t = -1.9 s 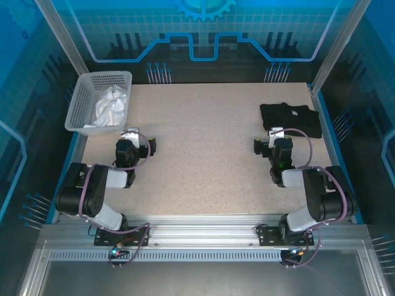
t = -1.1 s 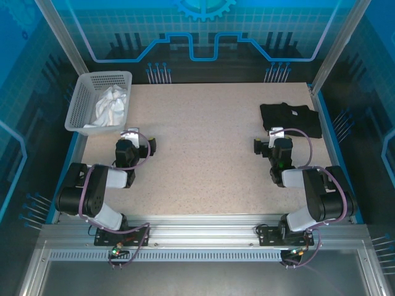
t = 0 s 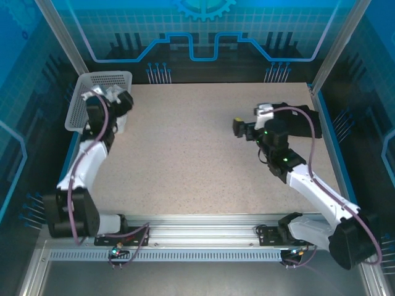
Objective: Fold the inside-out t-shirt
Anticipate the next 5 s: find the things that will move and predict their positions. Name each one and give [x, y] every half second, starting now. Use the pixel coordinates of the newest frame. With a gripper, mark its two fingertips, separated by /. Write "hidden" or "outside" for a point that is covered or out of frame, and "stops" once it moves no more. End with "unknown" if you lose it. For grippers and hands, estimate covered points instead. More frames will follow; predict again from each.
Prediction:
white t-shirt: [110, 108] [110, 108] [109, 105] [118, 72] [177, 101] [206, 134] [207, 142] [199, 138] [196, 139] [210, 124] [211, 146]
folded black t-shirt: [291, 120] [291, 120] [291, 120] [291, 120] [292, 120] [298, 120] [304, 120] stops
robot's left gripper: [106, 106]/[125, 95] [98, 111]/[114, 99] [107, 99]/[107, 98] [88, 34]/[89, 34] [180, 87]/[180, 87] [210, 119]/[210, 119] [205, 125]/[205, 125] [200, 121]/[200, 121] [199, 121]/[199, 121] [152, 96]/[164, 95] [167, 140]/[184, 140]
robot's right gripper: [239, 118]/[262, 115] [227, 128]/[250, 123] [229, 132]/[251, 127] [247, 118]/[268, 118] [239, 110]/[252, 114] [257, 112]/[269, 119] [259, 108]/[271, 116] [228, 146]/[241, 146] [223, 142]/[223, 142] [254, 104]/[255, 104] [234, 124]/[235, 124]

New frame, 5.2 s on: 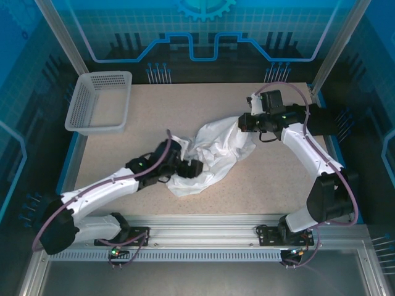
white t-shirt: [211, 154] [212, 154] [216, 113] [219, 114] [222, 114] [210, 99] [210, 127] [209, 134] [205, 133] [201, 130] [197, 126]
robot's left gripper: [184, 160]/[200, 165] [208, 174]/[208, 174] [139, 86]/[139, 86] [123, 74]/[123, 74] [152, 43]/[152, 43] [145, 63]/[150, 61] [136, 135]/[150, 127] [176, 176]/[190, 174] [172, 174]/[187, 172] [170, 167]/[184, 166] [181, 166]/[197, 170]
robot's right gripper: [239, 123]/[239, 123] [244, 125]/[244, 125] [281, 82]/[282, 82] [302, 80]/[302, 80] [281, 56]/[281, 56] [226, 86]/[227, 86] [197, 143]/[208, 141] [251, 143]/[264, 145] [247, 160]/[255, 160] [226, 123]/[226, 123] [214, 105]/[214, 105]

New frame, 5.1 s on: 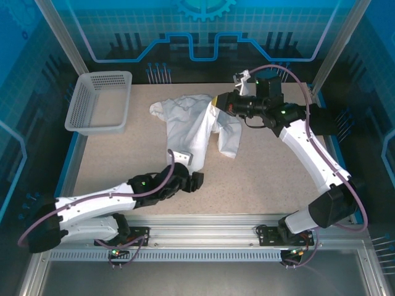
white t-shirt: [196, 126] [197, 125] [198, 125] [205, 122] [209, 127] [198, 118] [197, 62] [194, 136] [194, 142] stops
robot's left gripper: [184, 169]/[200, 174] [191, 171]/[200, 175] [192, 168]/[200, 171] [190, 158]/[191, 158] [126, 93]/[127, 93] [134, 54]/[134, 54] [116, 56]/[116, 56] [182, 172]/[182, 172] [188, 178]/[197, 186] [225, 171]/[233, 184] [225, 165]/[229, 171]
robot's right gripper: [213, 103]/[213, 103] [225, 88]/[225, 88] [230, 87]/[231, 87] [242, 92]/[242, 92] [295, 83]/[295, 83] [267, 54]/[268, 54] [285, 52]/[285, 52] [267, 147]/[267, 147] [263, 149]/[264, 149] [262, 144]/[262, 144] [262, 144]/[262, 144]

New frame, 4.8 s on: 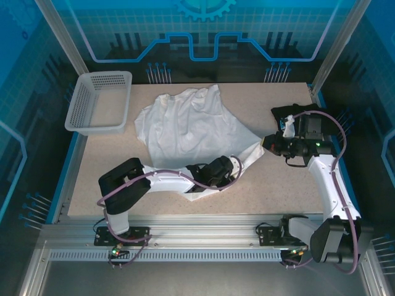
white t-shirt: [194, 141] [194, 141] [195, 142] [194, 142] [192, 141] [190, 140] [191, 137] [196, 137] [197, 138] [194, 132] [190, 126]
robot's left gripper: [226, 167]/[232, 176] [226, 166]/[226, 166] [227, 161]/[227, 161] [214, 147]/[214, 147] [212, 144]/[212, 144] [208, 136]/[209, 136] [213, 129]/[213, 129] [235, 127]/[235, 127] [235, 121]/[235, 121] [204, 94]/[204, 94] [126, 77]/[126, 77]
robot's right gripper: [261, 143]/[262, 143] [263, 144]/[263, 144] [263, 137]/[275, 142] [232, 174]/[243, 169] [213, 179]/[219, 172] [203, 163]/[208, 157] [196, 147]/[202, 140] [193, 145]/[203, 137] [200, 145]/[214, 135] [208, 144]/[209, 143] [213, 146]/[213, 145]

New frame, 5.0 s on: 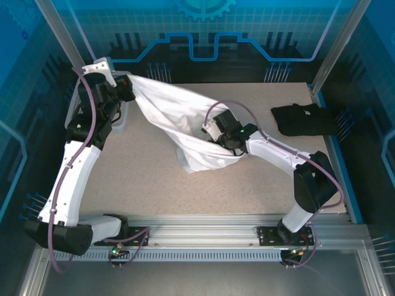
white t-shirt: [190, 126] [191, 137] [209, 133] [216, 136] [218, 131] [218, 134] [218, 142] [219, 147] [219, 151] [217, 150] [215, 149]
robot's left gripper: [126, 78]/[126, 78] [153, 97]/[153, 97] [153, 134]/[153, 134] [191, 145]/[202, 149] [239, 162]/[239, 162] [220, 163]/[229, 177] [185, 135]/[201, 139] [201, 136]/[216, 140] [219, 134]/[219, 134] [176, 102]/[176, 102] [186, 123]/[186, 123]
robot's right gripper: [213, 146]/[213, 145] [200, 130]/[200, 129] [226, 91]/[226, 91] [217, 104]/[217, 104] [217, 85]/[217, 85] [225, 89]/[225, 89] [235, 137]/[235, 137] [245, 150]/[245, 150] [245, 139]/[245, 138] [256, 126]/[256, 126] [239, 158]/[247, 155]

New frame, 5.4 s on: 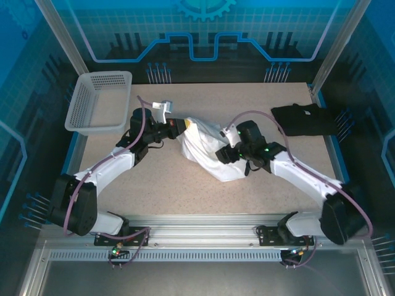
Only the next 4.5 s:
white t-shirt: [213, 148] [211, 149] [210, 152] [210, 152] [209, 152] [210, 155] [210, 157] [210, 157] [212, 130] [208, 145]
robot's left gripper: [188, 122]/[188, 122] [180, 123]/[180, 123] [179, 136]/[191, 137] [196, 151]/[207, 156] [193, 140]/[206, 147] [199, 161]/[208, 170] [203, 151]/[216, 157] [214, 154]/[215, 155] [200, 102]/[200, 102] [189, 108]/[190, 108]
robot's right gripper: [219, 152]/[230, 143] [219, 134]/[219, 134] [217, 130]/[217, 130] [223, 128]/[223, 128] [229, 135]/[229, 135] [235, 183]/[235, 183] [237, 185]/[237, 185] [237, 184]/[237, 184] [259, 135]/[259, 135] [250, 125]/[251, 125]

